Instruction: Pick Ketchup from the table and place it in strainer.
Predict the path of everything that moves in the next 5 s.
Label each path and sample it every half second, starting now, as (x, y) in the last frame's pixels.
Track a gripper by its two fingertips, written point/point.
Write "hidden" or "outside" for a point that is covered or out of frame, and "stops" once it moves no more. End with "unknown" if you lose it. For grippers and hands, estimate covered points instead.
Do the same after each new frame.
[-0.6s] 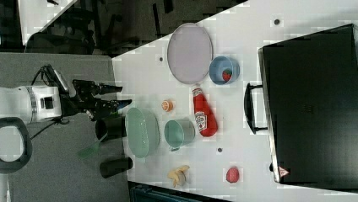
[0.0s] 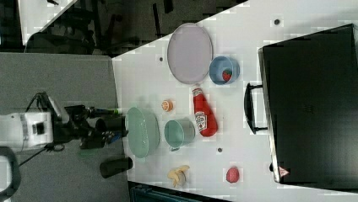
red ketchup bottle: (204, 113) (204, 113) (204, 113) (204, 113) (206, 112) (202, 111) (172, 110) (142, 109) (123, 110) (128, 118) (133, 125)
black robot gripper: (120, 112)/(128, 133) (145, 113)/(152, 127) (170, 113)/(177, 121) (194, 113)/(202, 115) (202, 118)/(211, 119) (202, 121)/(211, 123) (173, 121)/(183, 123) (145, 121)/(155, 122) (126, 123)/(136, 125) (128, 130)/(137, 132) (131, 137)/(139, 139)

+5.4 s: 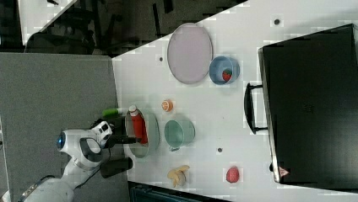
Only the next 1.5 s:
black robot gripper: (128, 138)/(141, 140) (118, 114)/(123, 122) (117, 103)/(127, 119) (116, 97)/(129, 117)

